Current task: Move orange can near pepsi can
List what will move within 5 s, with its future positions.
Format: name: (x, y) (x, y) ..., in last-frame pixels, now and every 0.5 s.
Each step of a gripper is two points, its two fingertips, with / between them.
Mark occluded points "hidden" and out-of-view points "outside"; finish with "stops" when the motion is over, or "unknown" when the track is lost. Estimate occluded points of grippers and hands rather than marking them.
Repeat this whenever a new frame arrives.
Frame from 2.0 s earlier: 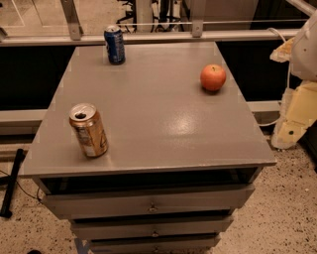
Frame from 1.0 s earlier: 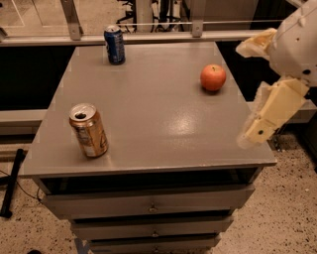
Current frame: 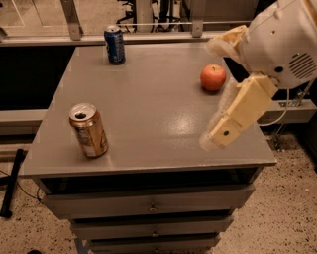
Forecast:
orange can: (89, 130) (89, 130) (89, 130) (89, 130) (89, 130) (89, 130) (87, 130) (94, 122) (101, 114) (106, 109) (112, 98)
robot gripper: (205, 145)/(207, 47) (169, 160)/(176, 62) (113, 178)/(126, 86) (93, 176)/(108, 90) (72, 173)/(91, 93) (70, 172)/(91, 96) (63, 165)/(84, 106) (73, 147)/(92, 100) (83, 130)/(100, 94) (90, 118)/(105, 90) (97, 106)/(112, 80)

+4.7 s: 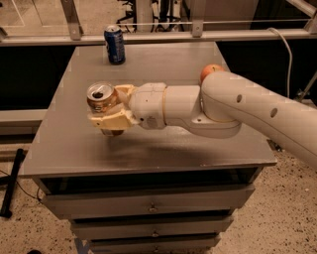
orange can: (106, 109) (115, 93) (124, 71) (130, 51) (130, 39) (129, 38) (129, 40) (128, 45) (129, 49) (130, 50) (132, 51)
robot gripper: (90, 118)/(105, 90) (100, 100)/(115, 76) (111, 77)/(124, 56) (117, 56)/(130, 35) (117, 43)/(130, 24) (116, 41)/(129, 24) (116, 43)/(129, 27) (116, 48)/(128, 33) (116, 51)/(129, 37) (117, 51)/(130, 37) (116, 55)/(134, 33)

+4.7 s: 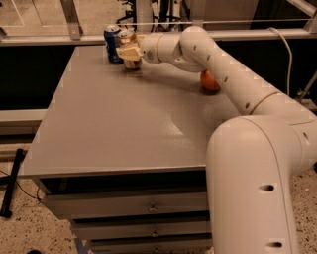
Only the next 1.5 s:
robot gripper: (117, 51)/(130, 37) (116, 57)/(136, 32) (117, 63)/(147, 28) (132, 60)/(160, 21)

